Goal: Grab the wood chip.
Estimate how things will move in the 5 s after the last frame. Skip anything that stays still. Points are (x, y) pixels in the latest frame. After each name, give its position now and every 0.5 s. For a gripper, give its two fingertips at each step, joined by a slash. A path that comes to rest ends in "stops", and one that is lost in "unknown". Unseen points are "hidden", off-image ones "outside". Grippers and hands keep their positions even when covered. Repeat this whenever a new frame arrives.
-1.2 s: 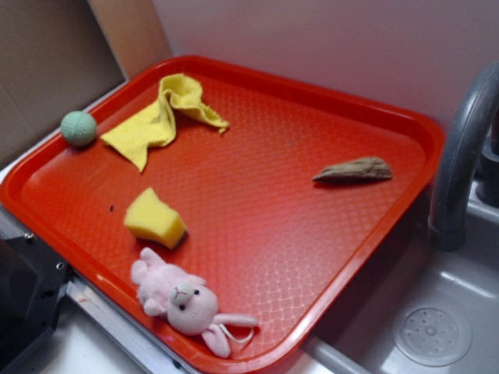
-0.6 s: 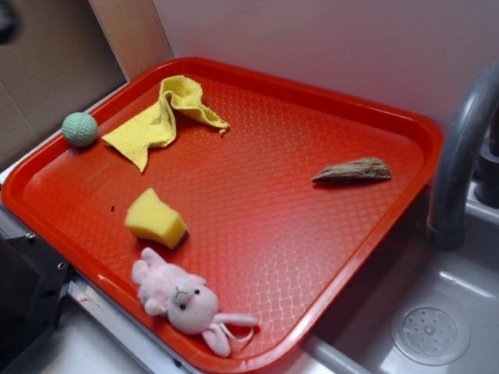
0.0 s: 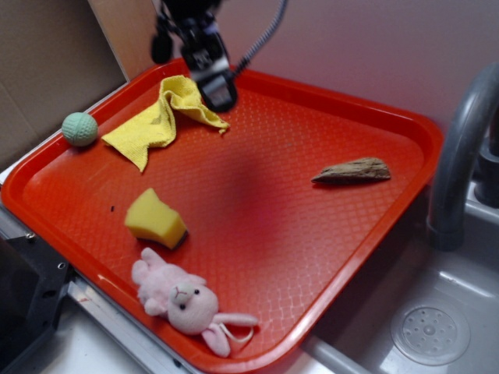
black robot gripper: (224, 106)/(220, 78) (243, 135)/(240, 102) (247, 138)/(245, 104) (321, 217)/(320, 154) (342, 217)/(340, 154) (354, 209)/(353, 152) (352, 206)/(352, 159) (329, 194)/(329, 167) (322, 192)/(324, 168) (331, 207)/(331, 163) (340, 223)/(340, 160)

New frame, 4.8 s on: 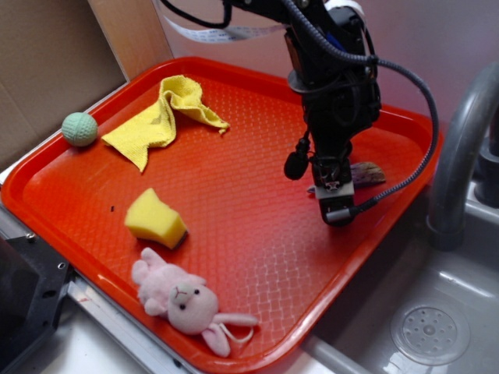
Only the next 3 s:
brown wood chip: (350, 176) (350, 177) (349, 180) (343, 180) (269, 109) (191, 46) (124, 1)
black robot gripper: (338, 222)/(338, 159) (344, 222)/(344, 160) (357, 215)/(356, 160) (351, 214)/(348, 161) (281, 133)/(274, 99) outside outside

